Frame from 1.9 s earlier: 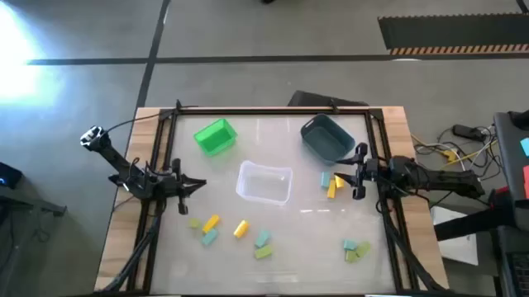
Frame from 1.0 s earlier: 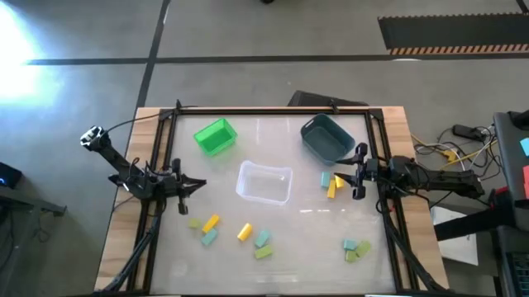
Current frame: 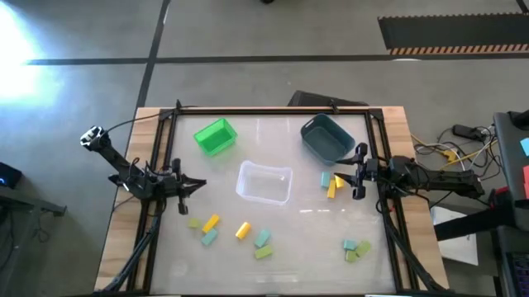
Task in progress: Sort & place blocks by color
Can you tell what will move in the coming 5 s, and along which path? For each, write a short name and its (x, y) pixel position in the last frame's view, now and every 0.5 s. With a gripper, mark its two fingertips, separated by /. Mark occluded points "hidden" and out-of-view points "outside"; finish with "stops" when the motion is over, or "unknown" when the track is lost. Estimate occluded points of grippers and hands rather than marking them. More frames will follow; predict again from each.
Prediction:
robot's left gripper: (206, 183)/(206, 184) (206, 183)/(206, 184) (205, 181)/(205, 182) (201, 176)/(201, 176) (190, 163)/(190, 163) (178, 150)/(179, 150) (169, 147)/(170, 147) stops
robot's right gripper: (332, 175)/(333, 165) (332, 175)/(333, 165) (333, 177)/(332, 170) (333, 167)/(334, 162) (337, 156)/(337, 151) (333, 153)/(334, 148) (327, 150)/(328, 145) (317, 157)/(320, 153) (329, 176)/(333, 174) (350, 187)/(355, 185) (350, 190)/(358, 186)

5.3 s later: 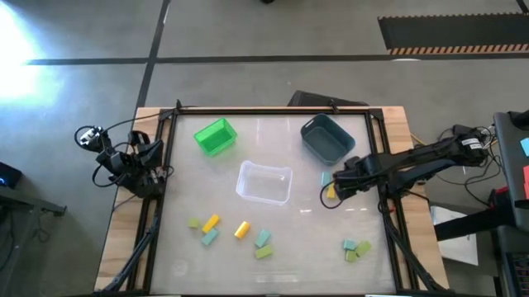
yellow cylinder block: hidden hidden hidden hidden hidden hidden (330, 173) hidden hidden hidden (266, 174)
robot's right gripper: (351, 189)/(362, 185) (342, 183)/(353, 179) (336, 181)/(347, 178) (340, 183)/(347, 180) (344, 182)/(350, 180) (346, 188)/(352, 185) (329, 178)/(334, 174) (298, 170)/(302, 165) (274, 171)/(277, 165) (268, 177)/(270, 171) (266, 180)/(268, 171)

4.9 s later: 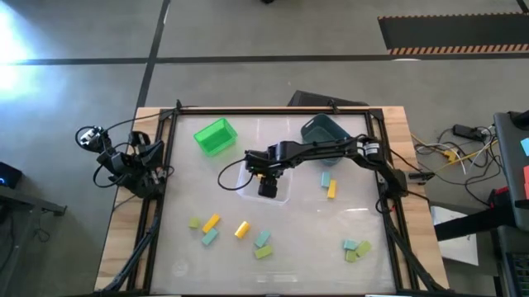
robot's left gripper: (167, 147)/(167, 147) (167, 153)/(167, 153) (174, 168)/(174, 168) (179, 170)/(179, 171) (198, 152)/(198, 152) (221, 168)/(222, 168) (264, 213)/(264, 214) (197, 222)/(197, 222) (185, 222)/(185, 222) (182, 221)/(193, 224) (185, 221)/(197, 225)
robot's right gripper: (267, 180)/(268, 172) (269, 175)/(272, 164) (286, 178)/(288, 167) (308, 172)/(310, 160) (314, 163)/(317, 150) stops

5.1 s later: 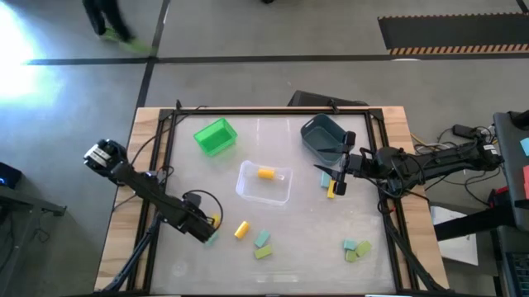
robot's left gripper: (185, 221)/(197, 225) (188, 221)/(193, 223) (189, 217)/(194, 220) (212, 194)/(217, 197) (215, 149)/(220, 153) (213, 126)/(216, 130) (212, 133)/(216, 138) (213, 127)/(218, 134) (240, 133)/(245, 142) stops
robot's right gripper: (314, 164)/(317, 151) (314, 164)/(317, 151) (314, 164)/(317, 151) (314, 165)/(317, 152) (317, 164)/(319, 151) (316, 165)/(318, 152) (316, 165)/(318, 152) (316, 165)/(318, 152) (310, 169)/(312, 159) (309, 184)/(314, 177) (321, 184)/(330, 179)

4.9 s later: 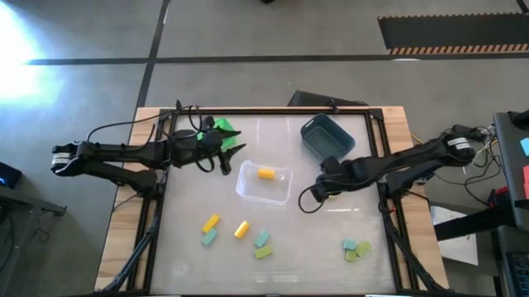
robot's left gripper: (241, 133)/(245, 143) (238, 128)/(243, 138) (238, 128)/(243, 138) (238, 129)/(243, 138) (238, 129)/(243, 139) (238, 129)/(243, 139) (238, 129)/(243, 139) (238, 129)/(243, 139) (241, 138)/(245, 148) (240, 171)/(243, 180) (230, 209)/(234, 214)
robot's right gripper: (321, 184)/(330, 179) (322, 181)/(331, 177) (321, 180)/(330, 176) (320, 179)/(323, 178) (313, 174)/(315, 172) (316, 147)/(318, 145) (321, 138)/(322, 136) (320, 140)/(322, 138) (319, 140)/(323, 135) (314, 139)/(318, 135) (310, 158)/(312, 153)

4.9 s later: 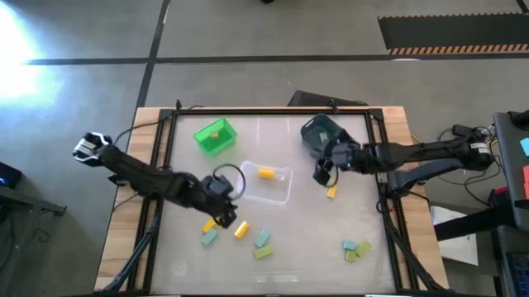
yellow cylinder block: (242, 229) (242, 229) (242, 229) (243, 230) hidden hidden hidden hidden (265, 182) stops
robot's left gripper: (233, 202)/(237, 208) (235, 225)/(240, 230) (238, 226)/(246, 236) (242, 231)/(247, 235) (237, 234)/(239, 240) (245, 218)/(245, 225) (257, 184)/(256, 191) (263, 176)/(262, 181) (266, 177)/(265, 184) (266, 175)/(265, 183) (268, 180)/(266, 189)
robot's right gripper: (310, 154)/(313, 149) (311, 163)/(313, 158) (310, 164)/(312, 159) (310, 164)/(312, 159) (310, 164)/(312, 159) (310, 167)/(312, 164) (311, 176)/(313, 172) (312, 176)/(314, 172) (312, 175)/(313, 172) (311, 180)/(312, 177) (313, 194)/(314, 192)

